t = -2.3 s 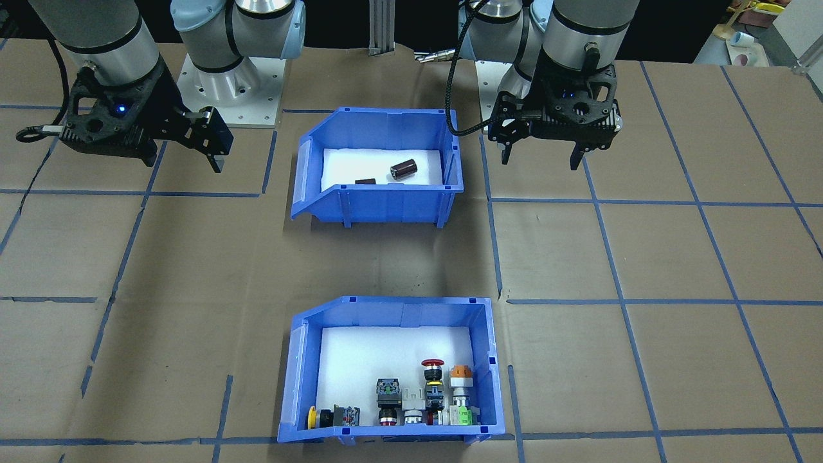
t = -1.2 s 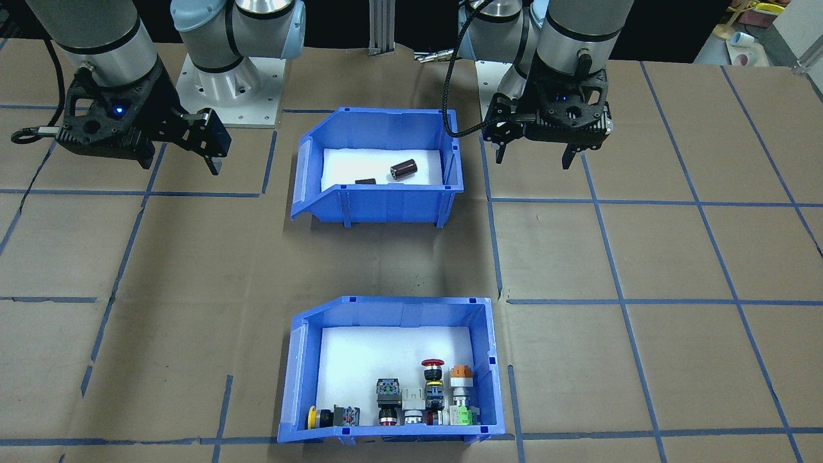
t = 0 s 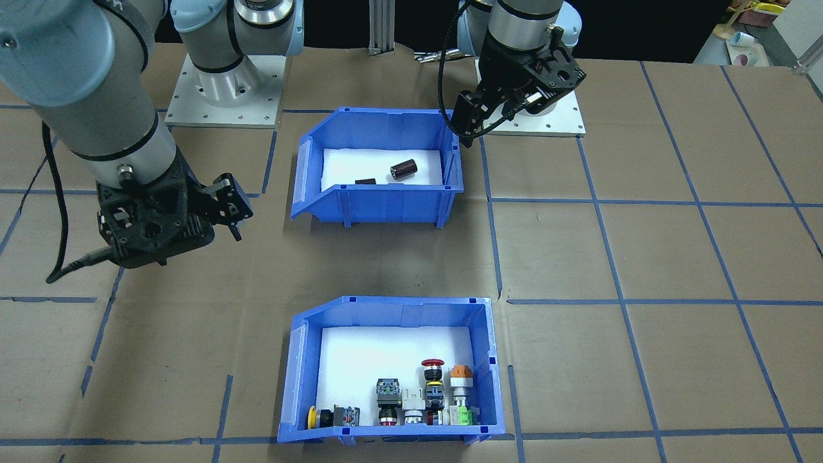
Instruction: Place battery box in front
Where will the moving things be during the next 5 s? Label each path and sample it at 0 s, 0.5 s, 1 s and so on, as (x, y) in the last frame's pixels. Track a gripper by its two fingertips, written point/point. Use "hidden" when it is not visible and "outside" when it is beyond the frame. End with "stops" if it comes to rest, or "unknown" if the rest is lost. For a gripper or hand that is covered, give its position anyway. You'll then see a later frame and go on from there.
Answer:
blue bin with black batteries: (378, 167) (378, 167) (378, 167) (378, 167) (378, 167) (378, 167) (379, 167) (384, 168) (394, 171) (407, 179) (421, 186)
blue bin with colourful push buttons: (391, 369) (391, 369) (391, 369) (391, 369) (391, 369) (390, 375) (388, 382) (387, 387) (386, 388) (380, 393) (373, 398)
left gripper: (163, 264)/(238, 239) (218, 312)/(273, 286) (283, 334)/(318, 309) (355, 326)/(373, 305) (426, 313)/(429, 296) (424, 326)/(426, 312) (418, 339)/(419, 327) (409, 346)/(410, 335) (405, 348)/(406, 336) (397, 350)/(398, 338) (389, 352)/(390, 341)
right gripper: (465, 145)/(517, 126) (438, 128)/(471, 103) (423, 112)/(438, 84) (416, 107)/(424, 81) (407, 108)/(413, 82) (405, 111)/(410, 91) (403, 115)/(407, 101) (406, 124)/(409, 114) (417, 135)/(420, 126) (432, 141)/(435, 133) (448, 147)/(450, 140)

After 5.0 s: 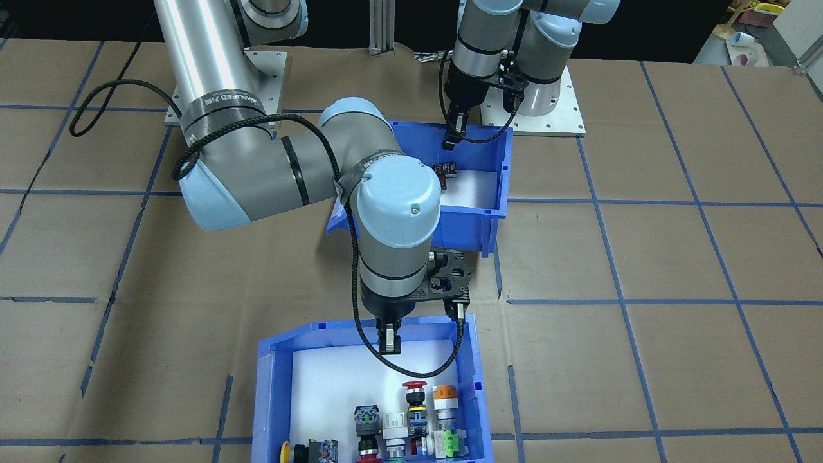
blue bin with black batteries: (422, 186) (438, 197) (468, 224) (477, 273) (447, 321) (404, 346) (365, 364) (352, 370) stops
blue bin with colourful push buttons: (373, 399) (267, 404) (164, 385) (121, 341) (116, 292) (131, 258) (151, 229) (184, 209) (222, 196) (260, 182) (288, 183)
left gripper: (388, 352)/(390, 341) (274, 359)/(277, 348) (148, 336)/(152, 325) (91, 291)/(96, 282) (88, 245)/(92, 237) (110, 211)/(113, 203) (135, 181)/(138, 174) (176, 162)/(178, 155) (225, 149)/(226, 142) (273, 135)/(274, 129) (301, 136)/(301, 130)
right gripper: (449, 148)/(451, 140) (463, 156)/(466, 148) (493, 181)/(496, 173) (501, 228)/(506, 219) (473, 273)/(478, 264) (433, 300)/(437, 290) (398, 324)/(401, 313) (397, 316)/(409, 303) (415, 292)/(440, 277) (432, 268)/(471, 250) (462, 239)/(513, 228)

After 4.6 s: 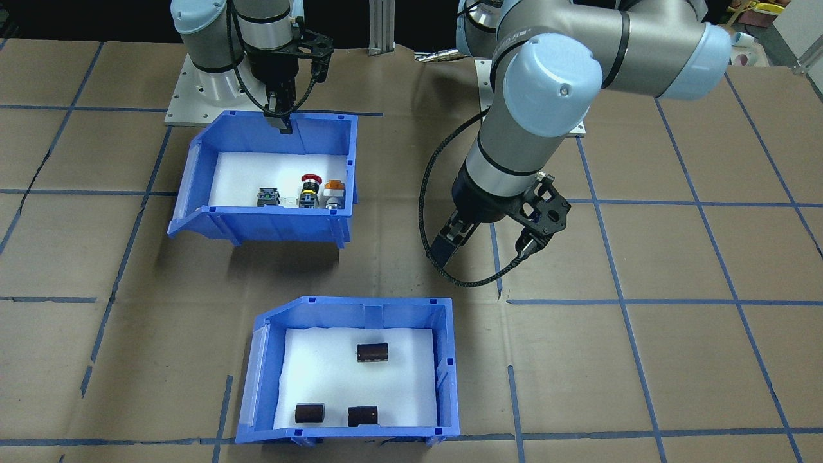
blue bin with colourful push buttons: (269, 179) (293, 184) (317, 189) (332, 192) stops
left gripper: (284, 132)/(284, 126) (306, 137)/(306, 131) (328, 142)/(328, 136) (342, 148)/(342, 141) (346, 154)/(346, 146) (349, 160)/(349, 151) (298, 169)/(319, 150) (235, 178)/(280, 148) (203, 185)/(260, 166) (178, 190)/(245, 188) (164, 191)/(233, 195)
right gripper: (436, 262)/(478, 244) (470, 232)/(523, 224) (503, 202)/(568, 203) (523, 187)/(594, 194) (523, 196)/(593, 202) (522, 204)/(593, 209) (522, 206)/(593, 211) (522, 207)/(593, 211) (522, 208)/(593, 211) (522, 208)/(593, 212) (515, 205)/(584, 211)

